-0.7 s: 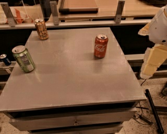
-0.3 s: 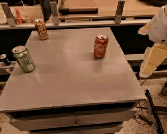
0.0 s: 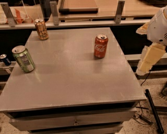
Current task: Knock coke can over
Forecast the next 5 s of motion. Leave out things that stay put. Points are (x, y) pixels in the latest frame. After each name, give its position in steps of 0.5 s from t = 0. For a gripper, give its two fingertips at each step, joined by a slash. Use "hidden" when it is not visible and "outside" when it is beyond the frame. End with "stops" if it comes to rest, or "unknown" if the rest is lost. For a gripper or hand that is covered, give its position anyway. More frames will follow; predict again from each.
robot gripper: (137, 32)/(139, 74) (134, 36)/(133, 70) (131, 38)/(127, 68) (129, 39)/(125, 66) (125, 37)/(121, 64) (120, 34)/(116, 61) (116, 31)/(111, 58) (110, 31)/(108, 57) (108, 32)/(106, 56) (106, 34)/(106, 56) (106, 35)/(106, 56)

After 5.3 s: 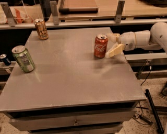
red Coca-Cola can: (101, 46) (101, 46) (101, 46) (100, 46) (103, 43) (105, 38) (101, 40) (95, 47) (89, 53) (86, 59) (83, 62)
robot gripper: (106, 36)/(106, 56) (104, 38)/(103, 56) (103, 39)/(100, 54) (102, 40)/(98, 52) (104, 38)/(99, 49) (105, 33)/(101, 46) (99, 35)/(100, 49) (91, 42)/(98, 54) (83, 49)/(95, 59) (79, 54)/(93, 63) (77, 57)/(91, 65)

